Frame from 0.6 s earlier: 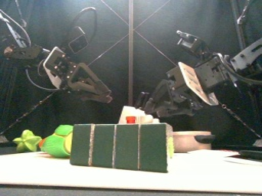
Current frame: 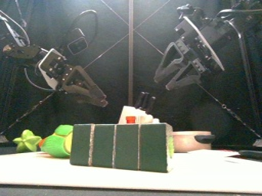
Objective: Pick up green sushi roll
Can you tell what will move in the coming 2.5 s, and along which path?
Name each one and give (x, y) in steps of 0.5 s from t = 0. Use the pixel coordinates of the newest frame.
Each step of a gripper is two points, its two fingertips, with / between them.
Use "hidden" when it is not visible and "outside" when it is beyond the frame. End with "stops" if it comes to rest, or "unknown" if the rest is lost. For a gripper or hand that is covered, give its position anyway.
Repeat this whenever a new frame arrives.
left gripper: (106, 97)/(107, 104) (101, 94)/(103, 101) (97, 90)/(99, 99) (86, 88)/(89, 97) (81, 90)/(84, 99) (81, 90)/(84, 99)
right gripper: (156, 81)/(167, 88) (145, 83)/(157, 95) (135, 84)/(146, 101) (122, 104)/(137, 120) (127, 141)/(141, 146) (129, 159)/(141, 155)

